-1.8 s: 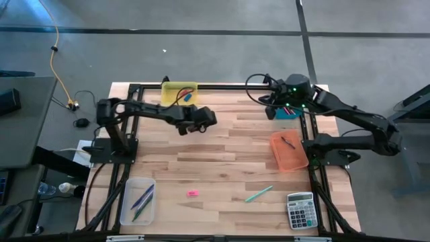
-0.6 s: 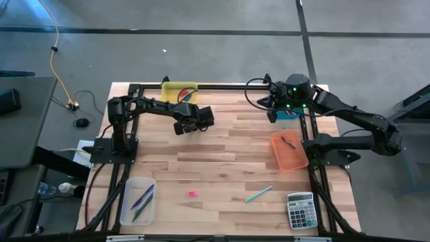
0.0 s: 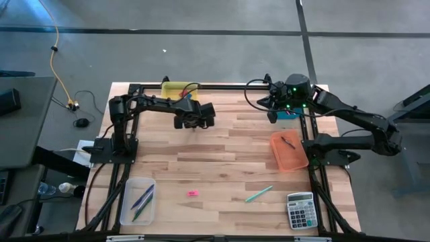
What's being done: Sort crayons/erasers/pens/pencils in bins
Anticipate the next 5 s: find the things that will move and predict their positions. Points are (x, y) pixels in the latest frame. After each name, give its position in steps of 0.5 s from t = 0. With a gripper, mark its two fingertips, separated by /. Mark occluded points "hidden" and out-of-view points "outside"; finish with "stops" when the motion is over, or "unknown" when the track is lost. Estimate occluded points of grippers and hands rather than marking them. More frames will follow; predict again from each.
gray crayon: (194, 124) hidden hidden hidden hidden (205, 120) (208, 112) (208, 108) (209, 105) stops
robot's left gripper: (194, 124)/(198, 124) (190, 126)/(194, 126) (193, 128)/(193, 128) (193, 135)/(193, 135) (200, 129)/(200, 129) (202, 126)/(202, 126) (205, 114)/(205, 114) (205, 109)/(205, 109) (207, 110)/(207, 110) (209, 107)/(209, 107) (209, 106)/(209, 106)
robot's right gripper: (257, 103)/(257, 103) (257, 103)/(257, 103) (257, 102)/(257, 102) (257, 102)/(257, 102) (250, 113)/(250, 113) (247, 113)/(247, 113) (226, 106)/(226, 105) (210, 99)/(211, 95) stops

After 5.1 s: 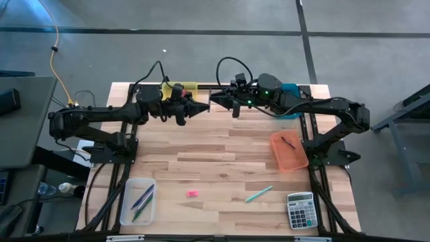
gray crayon: (210, 101) hidden hidden (226, 135) (226, 134) (228, 128) (231, 127) hidden hidden hidden hidden
robot's left gripper: (209, 106)/(209, 106) (214, 106)/(214, 106) (213, 107)/(213, 107) (194, 115)/(194, 115) (189, 119)/(189, 119) (189, 119)/(189, 119) (189, 119)/(189, 119) (189, 120)/(189, 120) (190, 121)/(190, 121) (187, 113)/(187, 113) (187, 117)/(187, 117)
robot's right gripper: (210, 98)/(210, 96) (210, 98)/(210, 96) (211, 99)/(211, 98) (230, 125)/(230, 125) (231, 133)/(233, 129) (232, 130)/(232, 129) (233, 131)/(234, 131) (254, 134)/(254, 133) (280, 146)/(280, 145) (283, 148)/(284, 148) (282, 150)/(286, 149)

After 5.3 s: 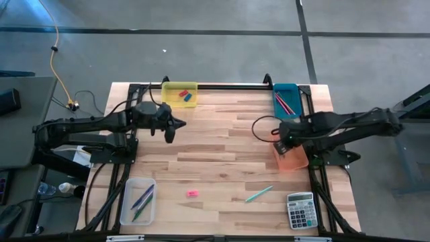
mint green pen: (259, 194) (259, 194) (259, 194) (259, 194) (259, 194) (259, 194) hidden hidden (248, 184) (231, 154) (216, 135)
robot's left gripper: (186, 124)/(186, 124) (185, 123)/(185, 123) (180, 117)/(180, 117) (180, 117)/(180, 117) (184, 131)/(184, 131) (184, 141)/(184, 141) (184, 145)/(184, 145) (184, 146)/(184, 146) (187, 140)/(187, 140) (190, 134)/(189, 135) (201, 128)/(199, 132)
robot's right gripper: (282, 145)/(283, 144) (265, 129)/(265, 129) (258, 122)/(258, 122) (260, 133)/(260, 133) (262, 168)/(262, 168) (266, 191)/(265, 185) (267, 193)/(266, 187) (266, 190)/(266, 190) (257, 191)/(257, 191) (233, 163)/(233, 162) (218, 141)/(218, 141)

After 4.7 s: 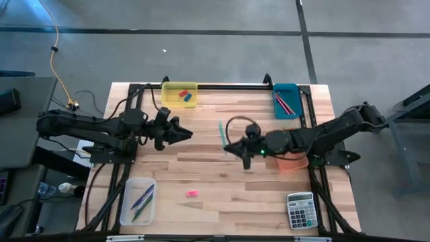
mint green pen: (223, 138) (212, 133) (208, 132) (207, 131) (192, 139) (180, 145) hidden hidden hidden hidden (141, 203)
robot's left gripper: (193, 134)/(191, 136) (208, 124)/(206, 130) (210, 121)/(209, 125) (209, 121)/(209, 122) (199, 118)/(199, 118) (175, 156)/(175, 156) (138, 192)/(138, 193) (141, 187)/(142, 188) (142, 190)/(145, 192) (149, 195)/(150, 204) (188, 189)/(188, 199)
robot's right gripper: (225, 148)/(225, 148) (212, 141)/(212, 141) (210, 142)/(210, 142) (209, 142)/(211, 139) (220, 140)/(223, 134) (240, 130)/(241, 129) (239, 121)/(239, 121) (237, 122)/(237, 122) (236, 122)/(236, 122) (239, 120)/(239, 120) (251, 120)/(251, 120)

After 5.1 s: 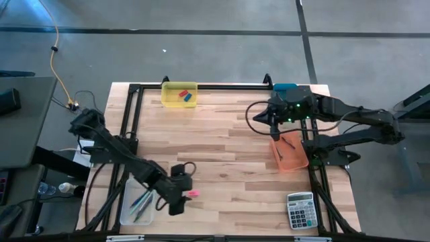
pink eraser: (193, 193) hidden (193, 193) hidden hidden hidden (204, 146) stops
robot's left gripper: (191, 188)/(190, 199) (192, 188)/(192, 198) (190, 189)/(190, 196) (189, 190)/(189, 192) (193, 173)/(193, 174) (202, 146)/(202, 147) (201, 131)/(201, 131) (198, 146)/(199, 149) (200, 142)/(203, 146) (200, 144)/(201, 148) (201, 145)/(201, 146)
robot's right gripper: (253, 119)/(253, 119) (260, 115)/(260, 115) stops

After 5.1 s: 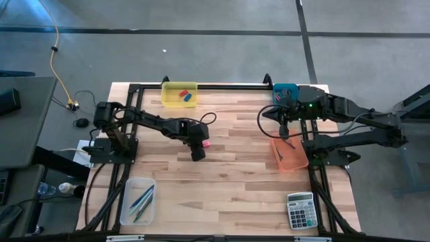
pink eraser: (204, 145) (202, 139) (199, 134) (198, 130) (198, 126) (198, 125) (199, 126) (199, 141) (200, 148) stops
robot's left gripper: (201, 144)/(201, 145) (192, 120)/(192, 121) (189, 117)/(189, 117) (193, 130)/(194, 133) (192, 129)/(195, 134) (192, 123)/(193, 124) (199, 121)/(200, 125) (197, 130)/(198, 131) (196, 146)/(197, 149) (198, 145)/(200, 153) (197, 151)/(198, 154)
robot's right gripper: (262, 115)/(262, 115) (262, 115)/(262, 115) (262, 114)/(262, 114) (262, 112)/(262, 112) (262, 112)/(262, 112) (262, 110)/(262, 110) (262, 110)/(262, 110) (262, 110)/(262, 110) (262, 110)/(262, 110) (262, 110)/(262, 110) (251, 116)/(251, 116)

